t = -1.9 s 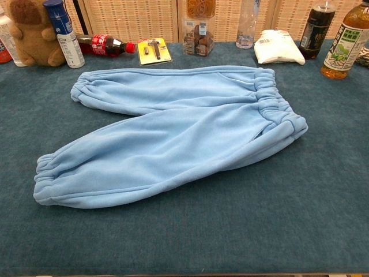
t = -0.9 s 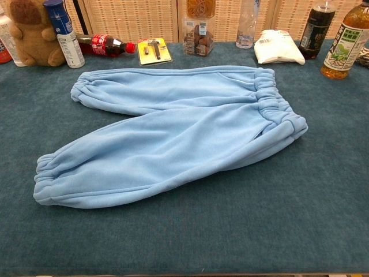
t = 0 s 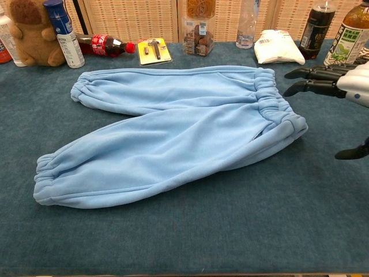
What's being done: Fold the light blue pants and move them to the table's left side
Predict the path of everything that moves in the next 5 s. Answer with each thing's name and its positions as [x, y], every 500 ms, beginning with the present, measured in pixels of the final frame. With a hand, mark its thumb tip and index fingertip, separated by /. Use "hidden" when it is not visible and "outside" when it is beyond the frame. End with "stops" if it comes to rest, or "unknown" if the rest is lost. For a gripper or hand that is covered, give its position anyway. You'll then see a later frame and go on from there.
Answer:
light blue pants: [172, 127] [172, 127] [172, 127] [172, 126] [172, 126] [172, 124] [173, 123] [173, 122] [174, 119] [173, 118] [167, 112]
left robot hand: outside outside outside outside outside [11, 205]/[69, 128] [43, 211]/[99, 139] [63, 205]/[114, 141] [72, 176]/[114, 134] [74, 159]/[92, 149] [63, 120]/[76, 113]
right robot hand: [335, 156]/[283, 96] [310, 155]/[270, 112] [286, 147]/[275, 128] [279, 138]/[276, 128] [279, 131]/[277, 121] [281, 130]/[280, 120] [284, 129]/[283, 120] [285, 130]/[285, 120] [284, 130]/[283, 120] [285, 129]/[284, 119] [282, 118]/[282, 106]

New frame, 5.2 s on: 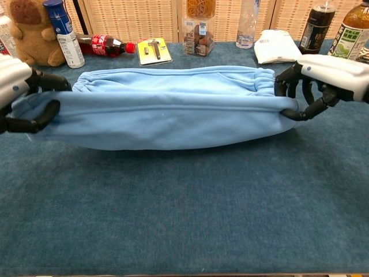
light blue pants: [165, 109] [169, 93] [170, 81] [171, 79] [175, 82] [179, 89] stops
left robot hand: [57, 102]/[70, 93] [62, 59]/[72, 51] [76, 38]/[85, 31] [84, 35]/[91, 29] [89, 43]/[97, 32] [90, 61]/[107, 25] [73, 70]/[89, 16] [25, 63]/[35, 0] outside outside outside
right robot hand: [280, 112]/[280, 100] [277, 84]/[280, 73] [267, 67]/[272, 59] [259, 65]/[263, 57] [255, 67]/[256, 55] [251, 69]/[245, 42] [251, 67]/[244, 22] [274, 62]/[265, 6] [312, 89]/[273, 33] [299, 105]/[261, 55] [283, 103]/[253, 64]

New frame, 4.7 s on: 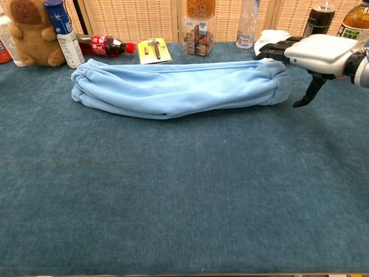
light blue pants: [179, 89] [177, 90] [175, 90] [178, 87] [177, 84] [164, 81] [150, 80] [139, 82] [134, 81] stops
right robot hand: [293, 106]/[254, 59] [277, 100]/[252, 67] [264, 94]/[248, 71] [262, 76]/[247, 51] [251, 60]/[236, 32] [200, 57]/[186, 29] [157, 57]/[145, 28] [127, 64]/[114, 35] [124, 59]/[104, 8] [133, 38]/[120, 0] [233, 23]/[221, 0]

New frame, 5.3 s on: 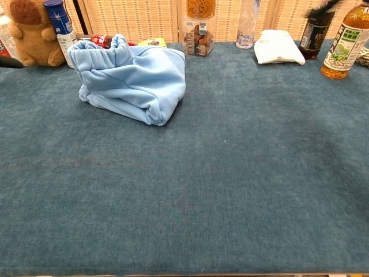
light blue pants: [133, 81] [133, 81] [133, 81] [132, 82] [132, 83] [132, 84] [133, 84] [134, 84] [119, 73] [76, 50] [14, 56]
left robot hand: [24, 66]/[55, 0] [99, 86]/[150, 22] [101, 93]/[150, 46] [92, 99]/[135, 57] [93, 104]/[132, 61] [97, 108]/[133, 63] [102, 104]/[131, 65] [105, 93]/[126, 65] [89, 76]/[108, 47] [42, 46]/[59, 13] outside

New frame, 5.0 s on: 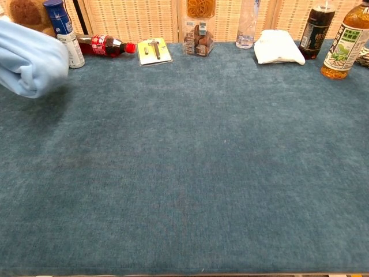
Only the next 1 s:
light blue pants: [14, 56] [2, 87] [9, 100]

